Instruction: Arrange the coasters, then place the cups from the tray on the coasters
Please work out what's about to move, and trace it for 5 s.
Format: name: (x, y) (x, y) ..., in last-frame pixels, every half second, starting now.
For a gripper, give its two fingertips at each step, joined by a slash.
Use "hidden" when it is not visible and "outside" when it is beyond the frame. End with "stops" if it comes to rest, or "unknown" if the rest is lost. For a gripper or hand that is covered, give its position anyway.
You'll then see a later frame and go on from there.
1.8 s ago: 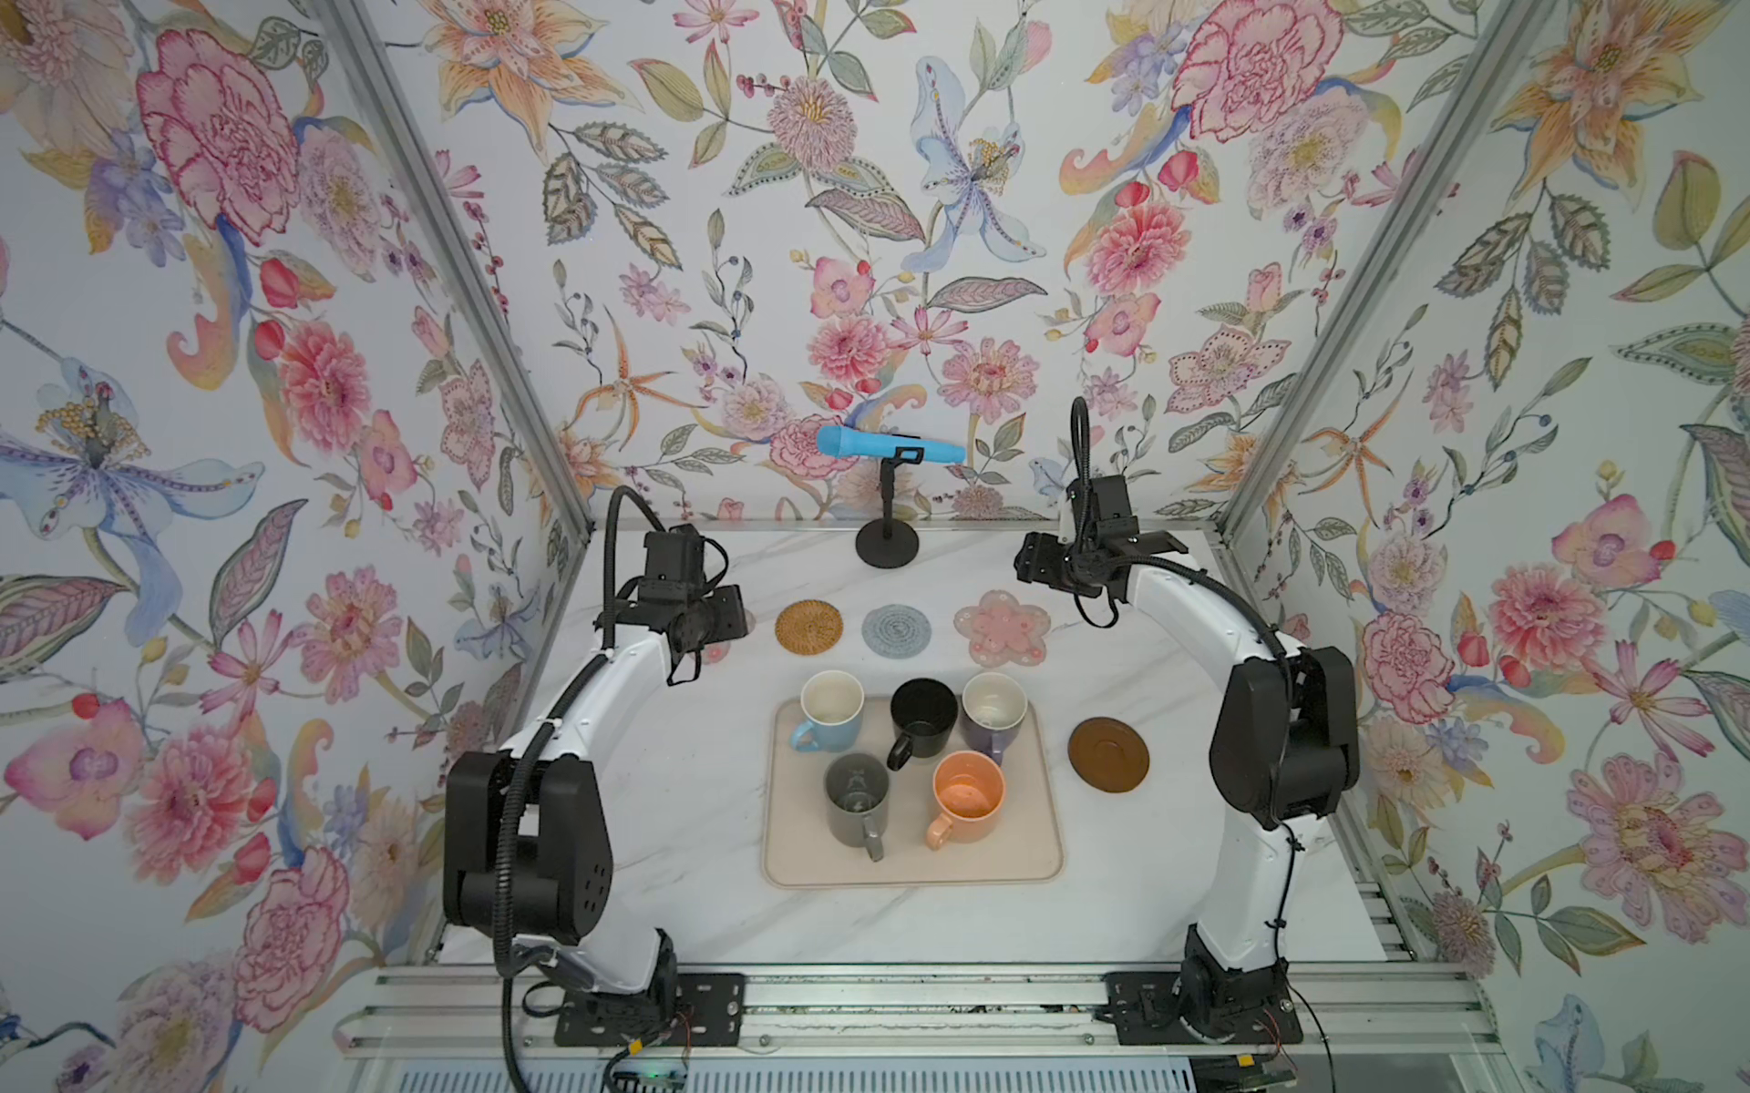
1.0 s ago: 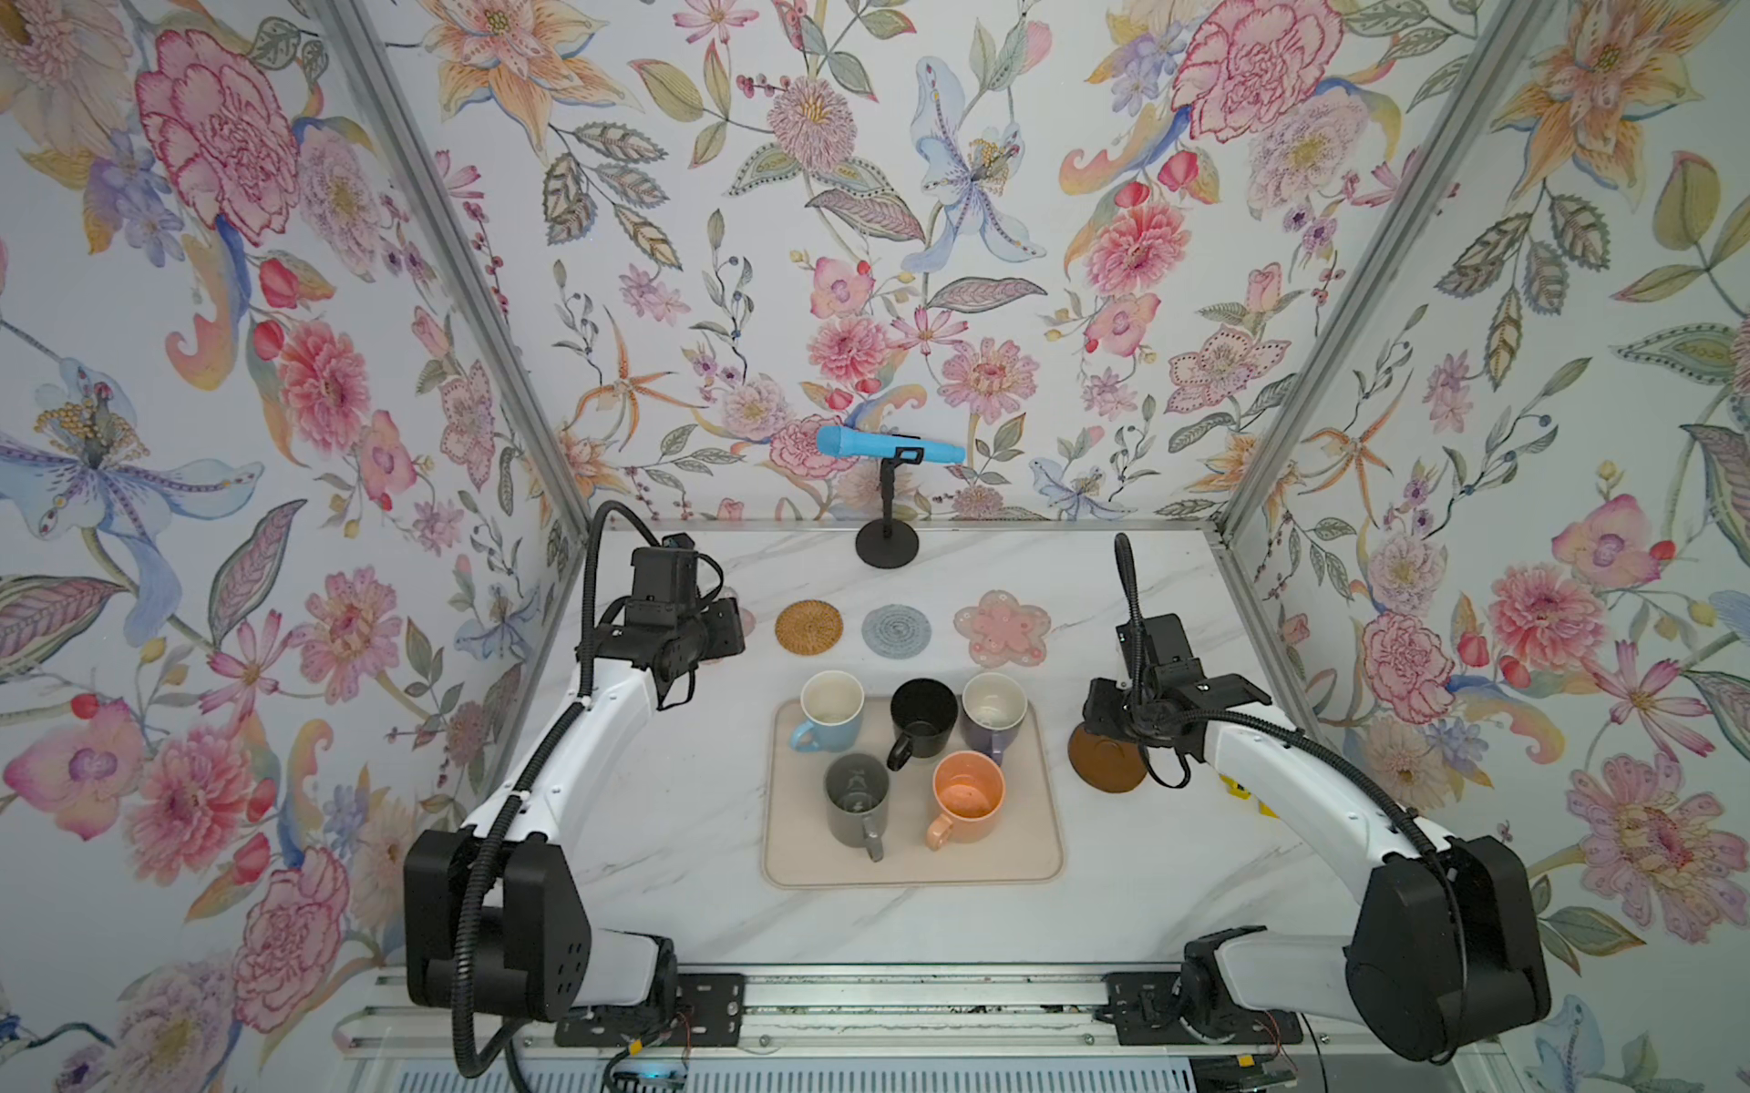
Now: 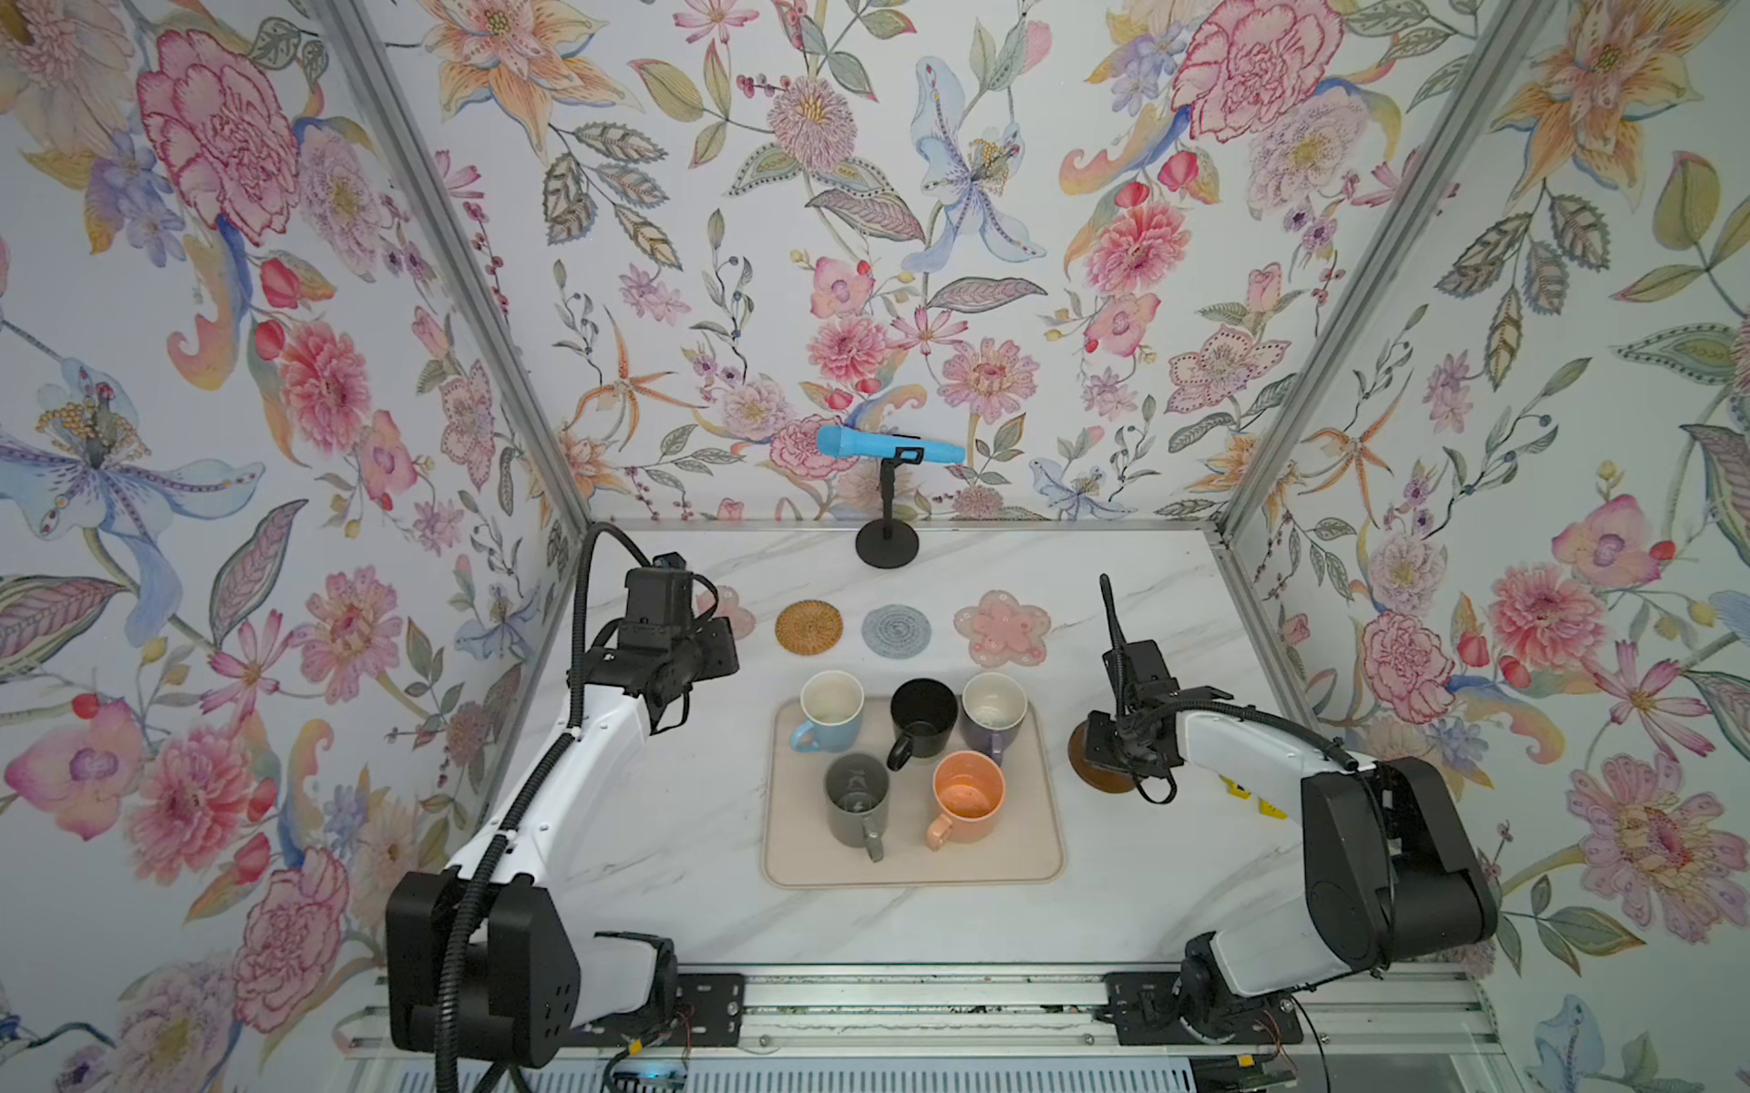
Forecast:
dark brown round coaster: (1107, 754) (1107, 744) (1106, 720) (1109, 684) (1112, 658) (1109, 638) stops
right gripper: (1088, 757)/(1094, 735) (1081, 738)/(1087, 720) (1076, 709)/(1081, 692) (1077, 671)/(1082, 655) (1080, 644)/(1085, 628) (1078, 627)/(1084, 610) stops

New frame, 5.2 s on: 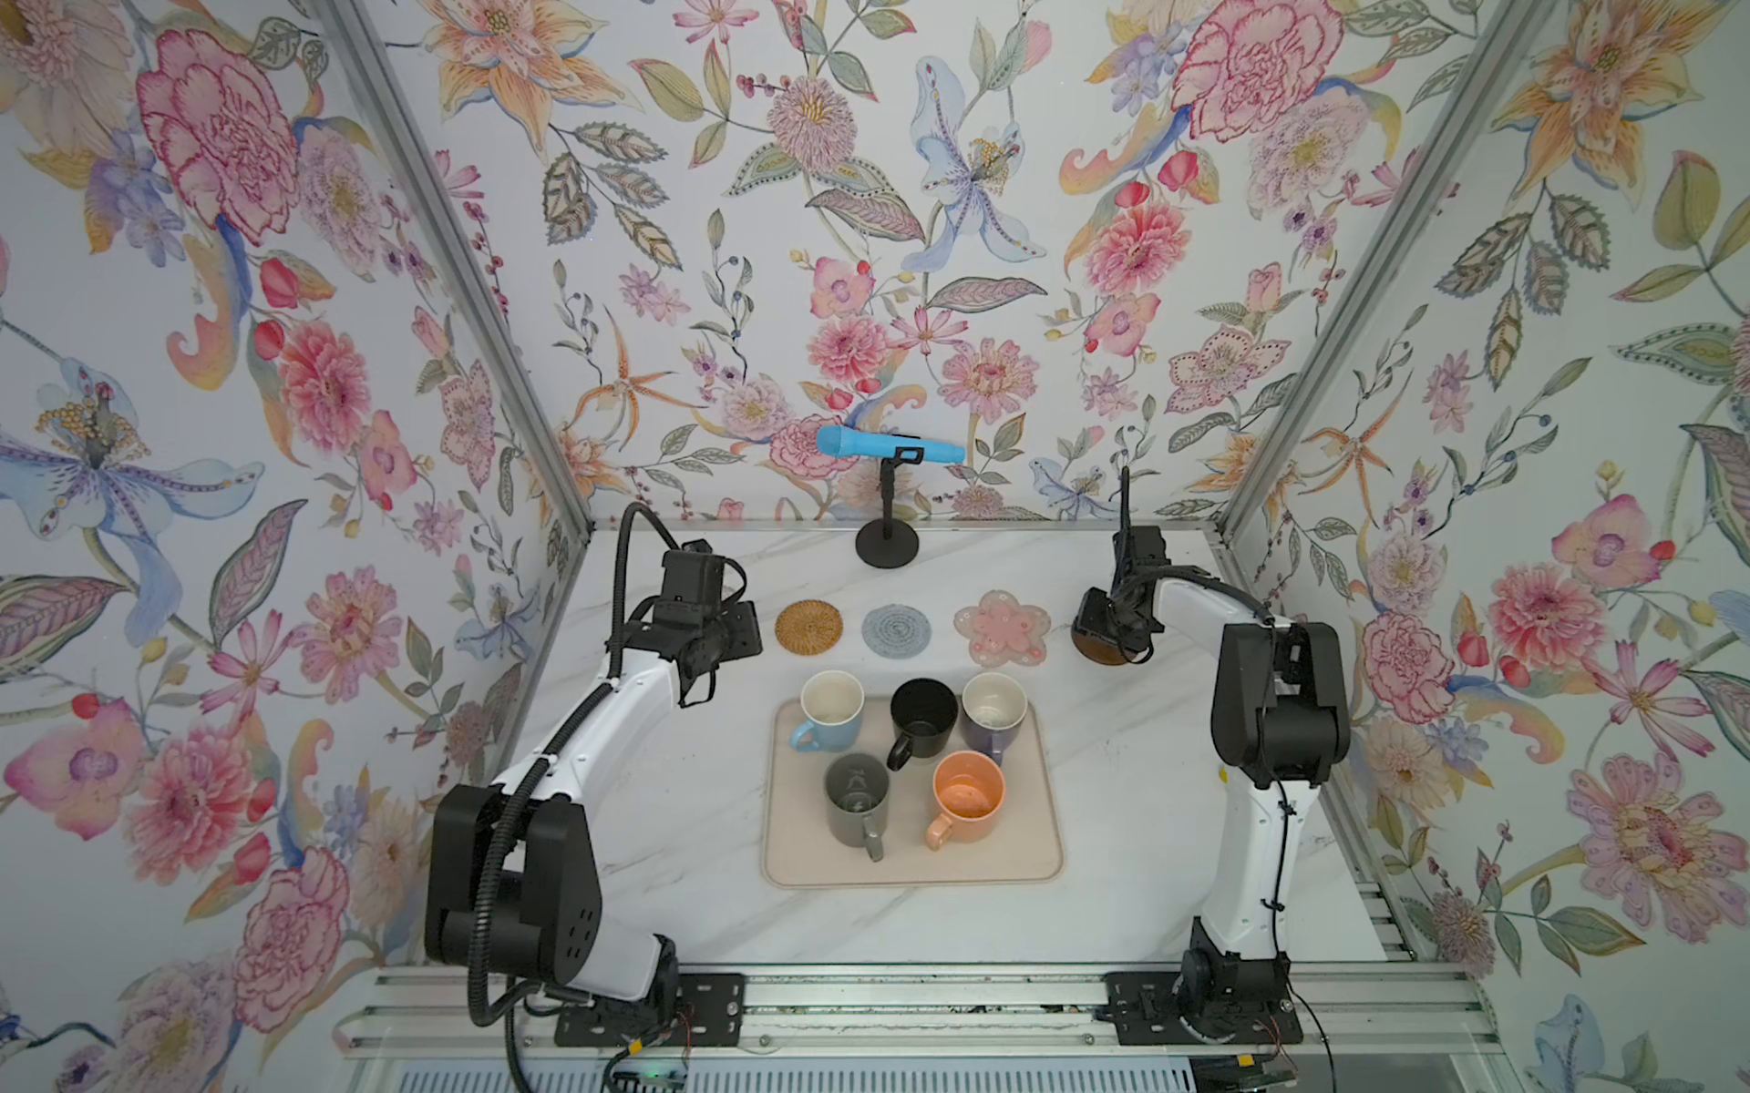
left gripper: (760, 648)/(755, 618) (758, 653)/(752, 621) (755, 659)/(749, 626) (754, 682)/(750, 648) (747, 719)/(747, 683) (752, 751)/(755, 713) (768, 757)/(774, 719) (779, 758)/(784, 722) (790, 759)/(796, 725) (802, 756)/(805, 727) (809, 753)/(807, 727)
right gripper: (1075, 631)/(1083, 609) (1075, 631)/(1083, 605) (1075, 631)/(1083, 604) (1088, 658)/(1097, 628) (1080, 669)/(1091, 639) (1088, 667)/(1099, 634) (1080, 669)/(1091, 637) (1069, 676)/(1077, 644) stops

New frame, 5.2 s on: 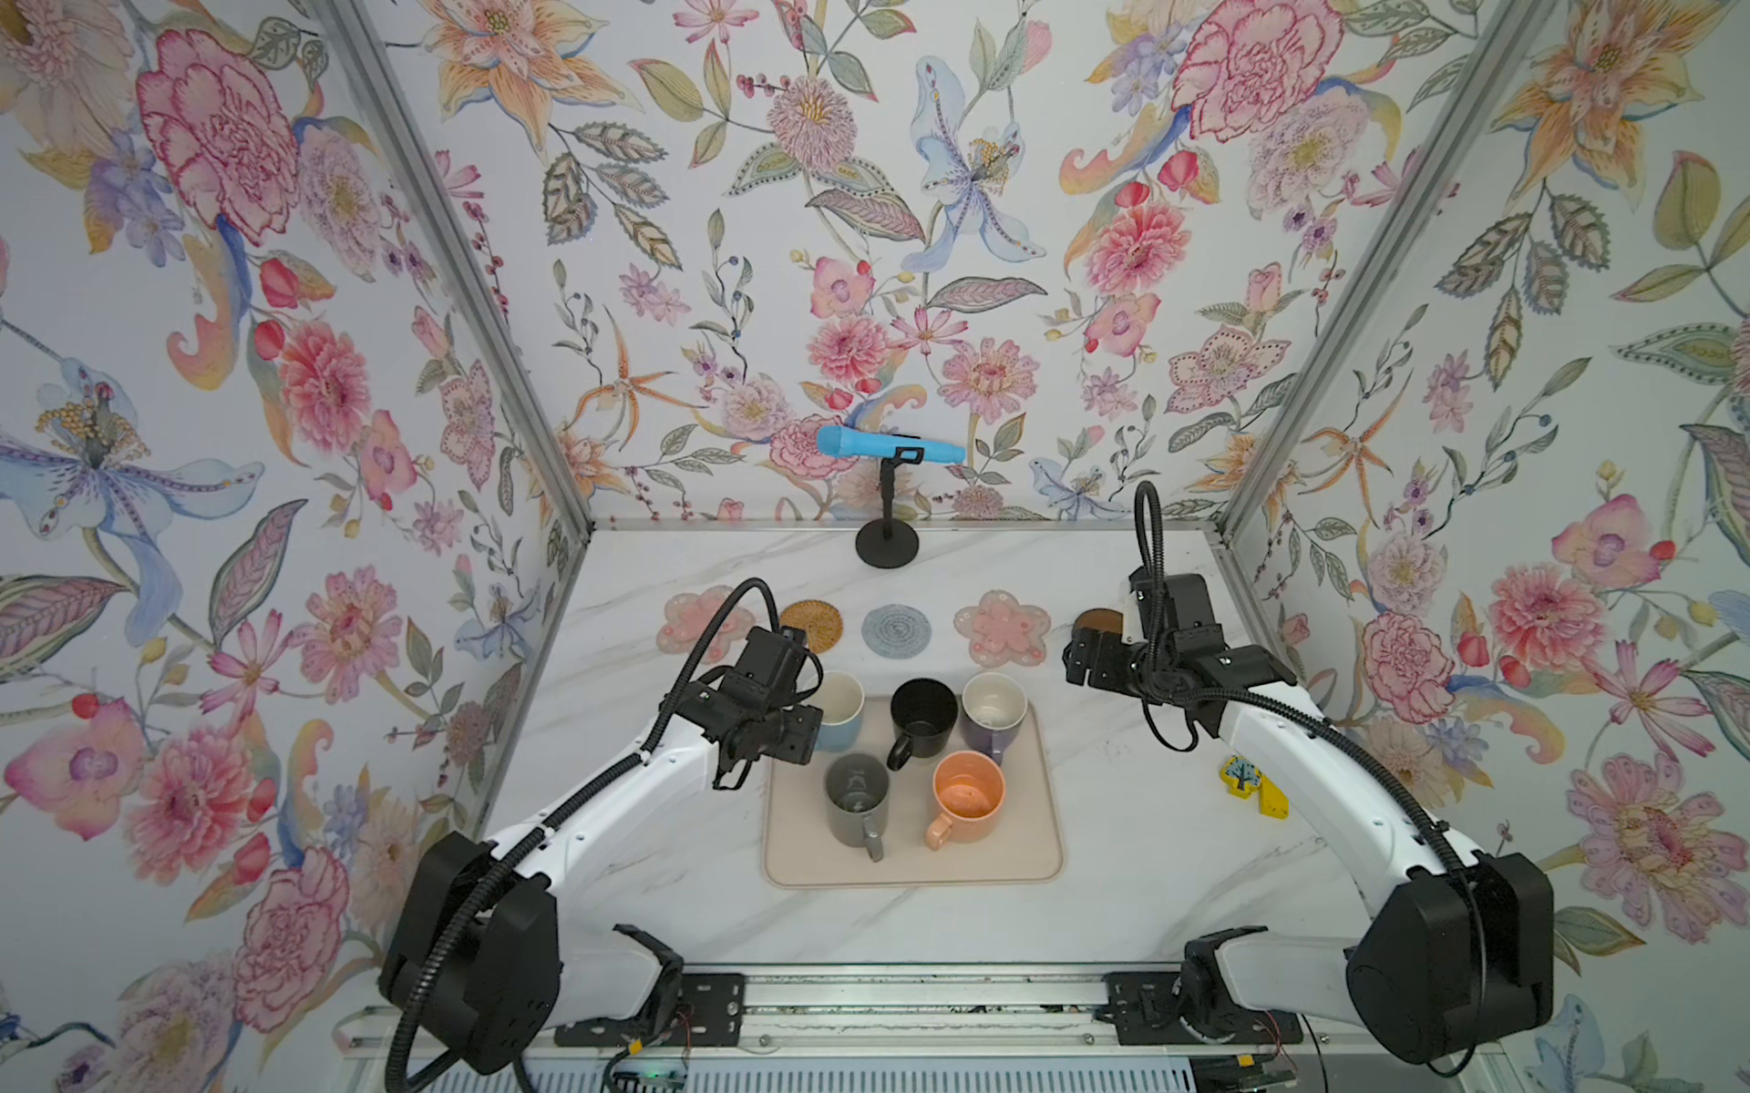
light blue mug: (828, 713) (828, 713) (828, 713) (831, 713) (830, 712) (829, 711) (828, 710) (823, 702) (818, 694) (774, 671) (735, 648)
left gripper: (812, 751)/(807, 727) (815, 751)/(804, 730) (818, 749)/(804, 732) (818, 746)/(807, 738) (816, 745)/(807, 738) (815, 744)/(807, 738) (815, 743)/(807, 738) (812, 738)/(804, 732) (807, 732)/(798, 727) (767, 710)/(757, 706) (733, 685)/(722, 683)

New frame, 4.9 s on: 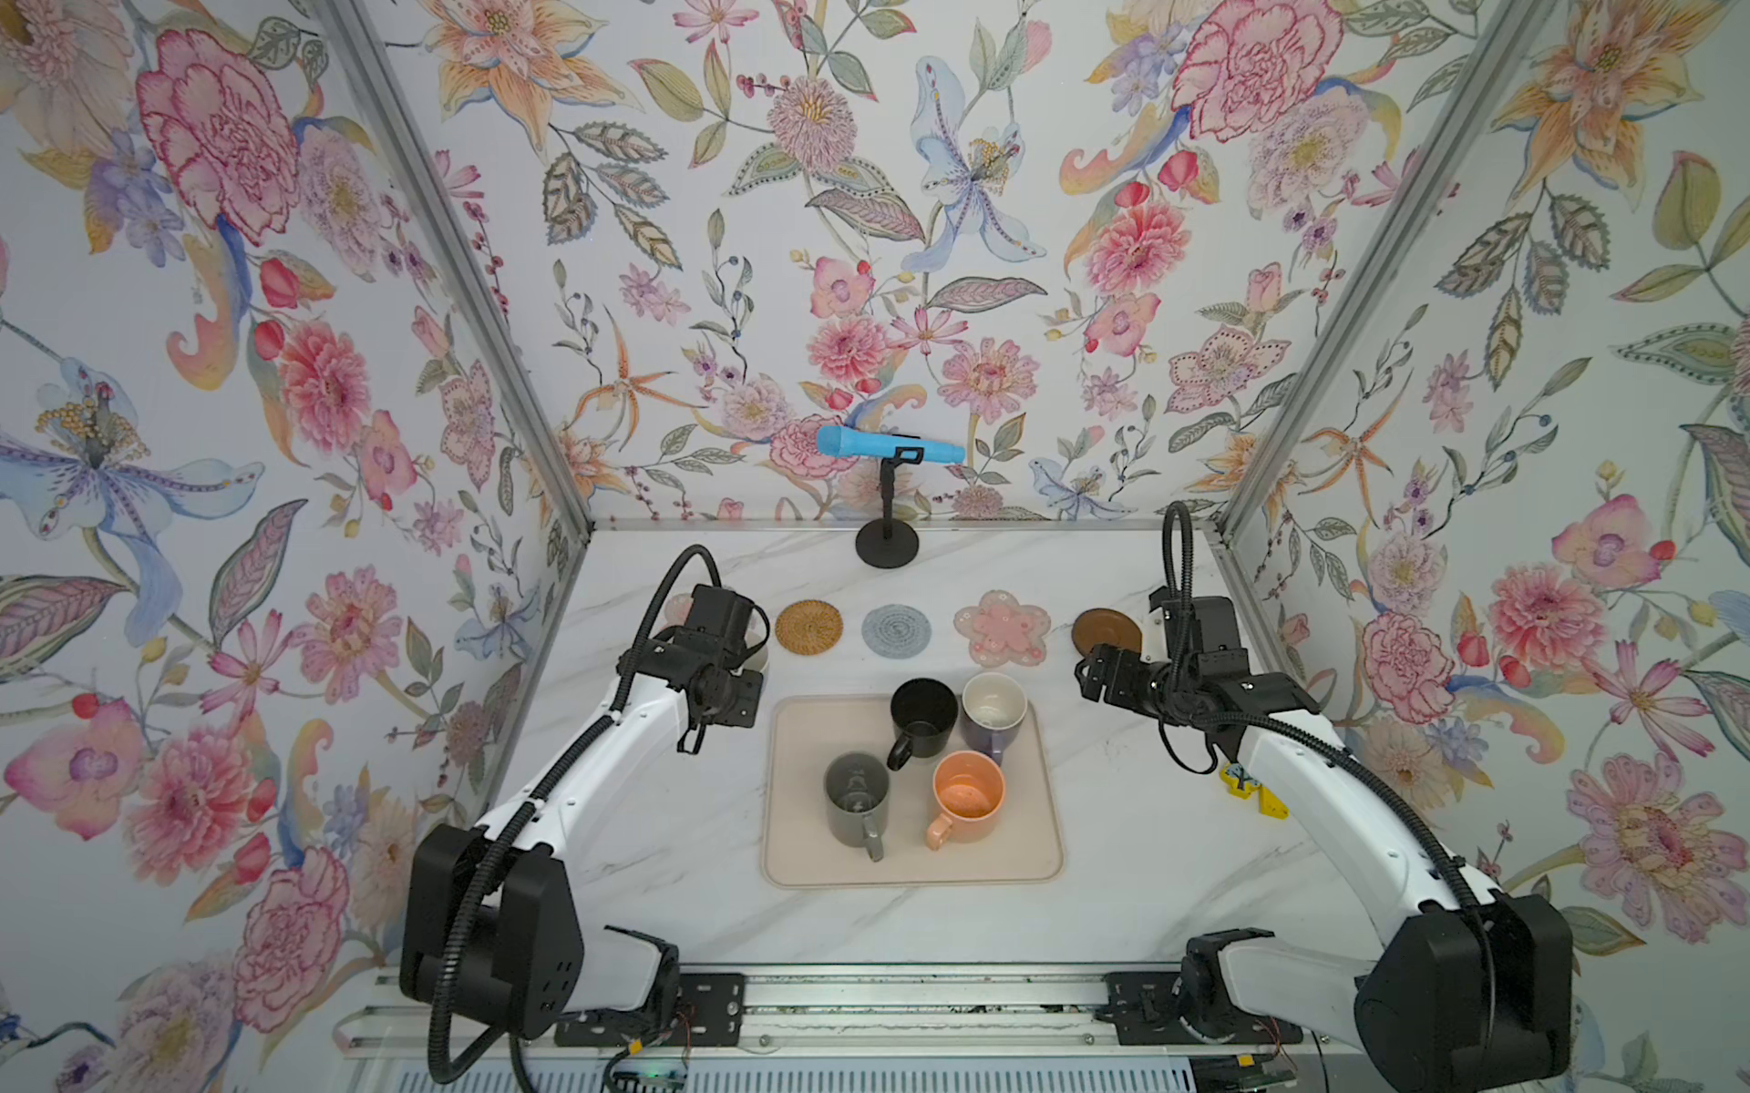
light blue mug: (738, 653) (724, 626) (709, 598) (697, 582) (690, 579) (686, 584) (686, 589) stops
left gripper: (736, 691)/(725, 689) (724, 662)/(713, 659) (713, 632)/(702, 629) (704, 613)/(693, 611) (697, 607)/(686, 604) (692, 608)/(681, 605) (692, 610)/(681, 608) stops

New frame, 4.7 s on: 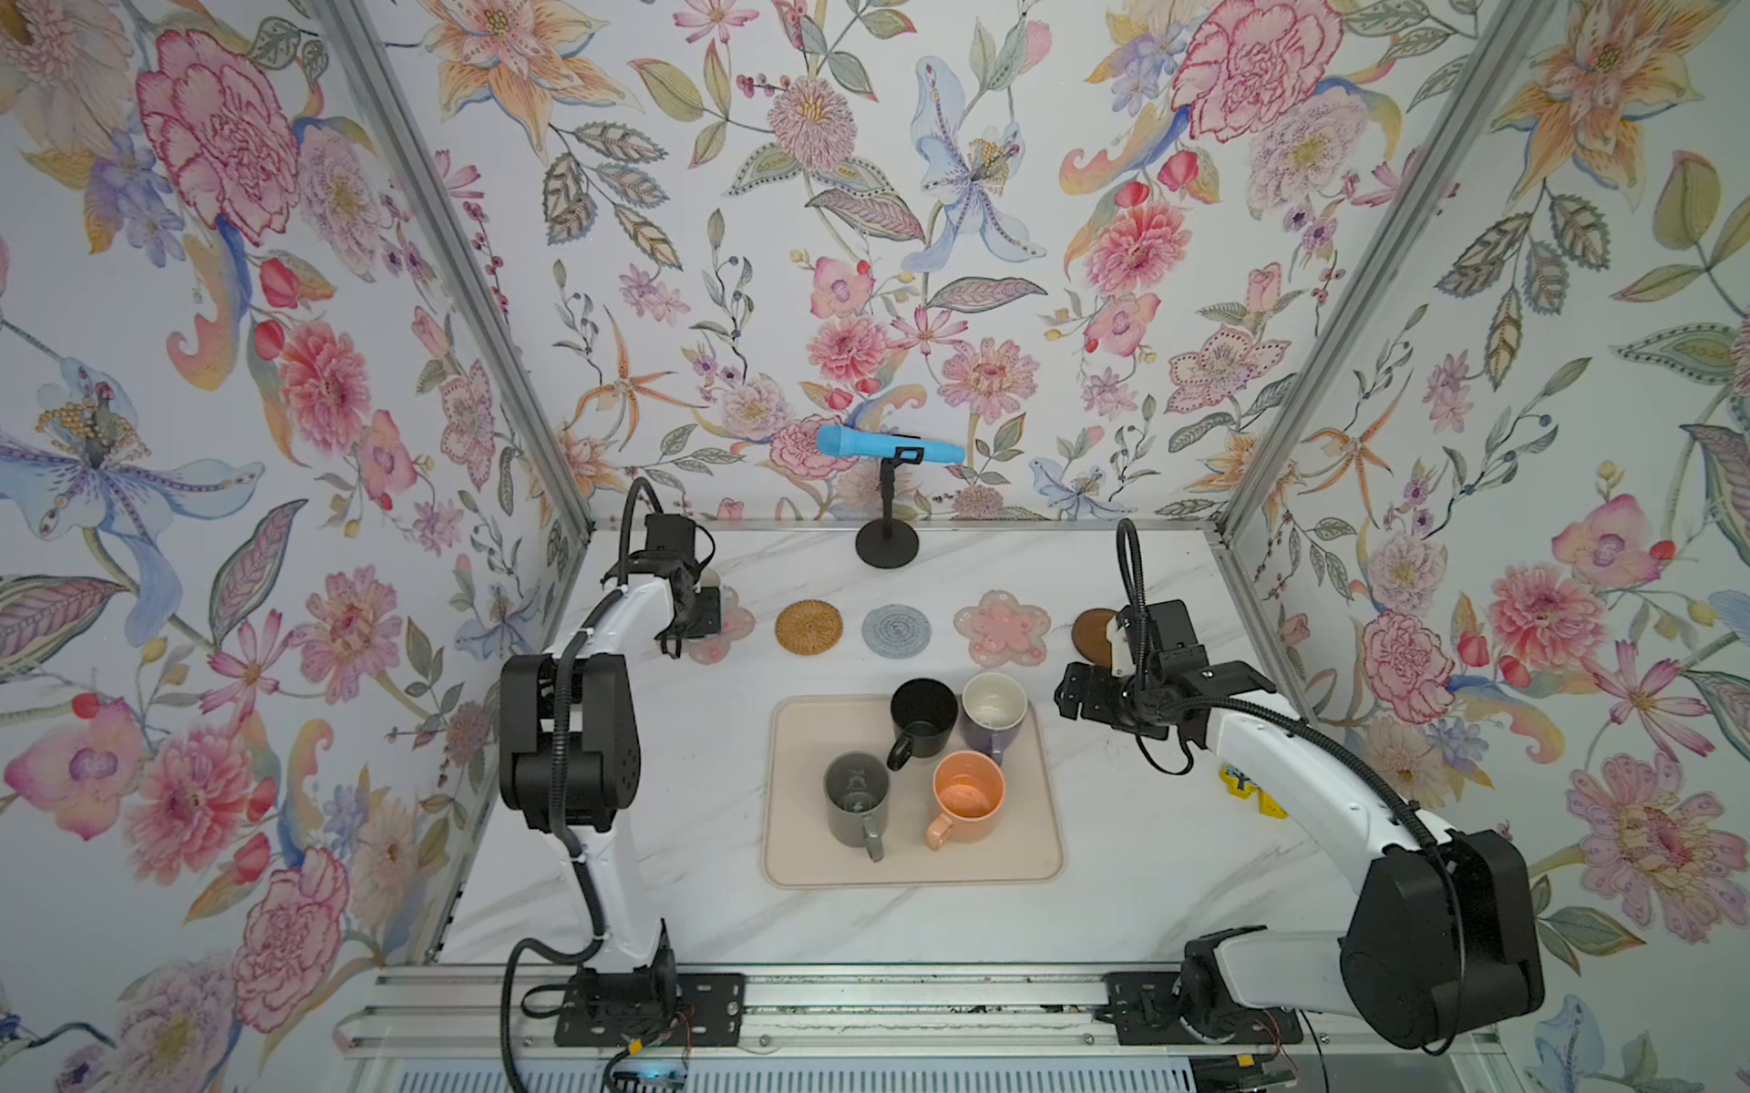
left gripper: (695, 620)/(681, 618) (700, 623)/(678, 618) (730, 642)/(719, 615) (732, 643)/(713, 608) (782, 636)/(736, 615) (786, 639)/(722, 634) (776, 631)/(705, 633) (782, 620)/(711, 620) stops
right gripper: (1055, 713)/(1058, 686) (1055, 713)/(1058, 686) (1053, 716)/(1055, 686) (1052, 716)/(1052, 686) (1051, 718)/(1051, 686) (1050, 717)/(1050, 684) (1048, 723)/(1046, 690) (1047, 732)/(1045, 700) (993, 799)/(988, 764) (952, 834)/(948, 797) (922, 850)/(919, 809)

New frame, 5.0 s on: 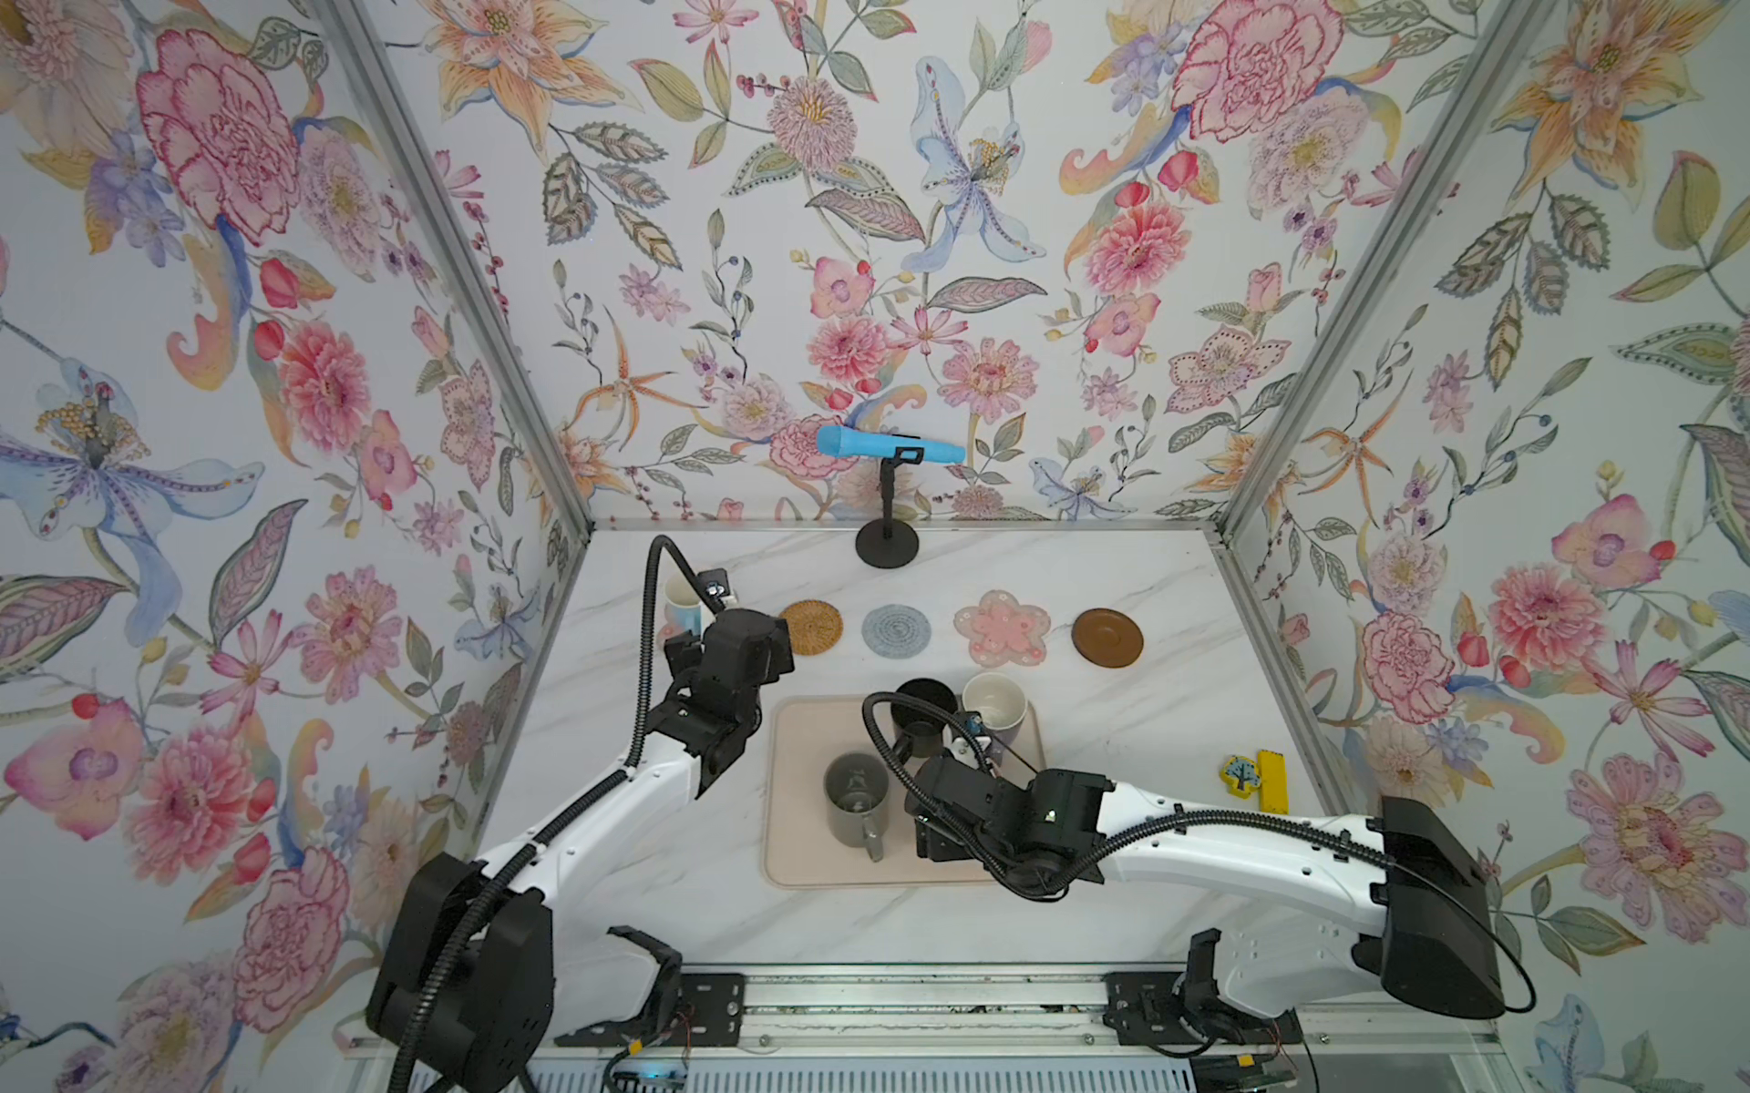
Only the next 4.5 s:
right gripper: (922, 850)/(919, 809) (916, 855)/(919, 817) (911, 850)/(919, 814) (913, 855)/(924, 822) (916, 853)/(927, 825) (924, 853)/(932, 831) (930, 850)/(938, 833) (943, 850)/(952, 835) (957, 850)/(965, 836) (957, 846)/(965, 832)

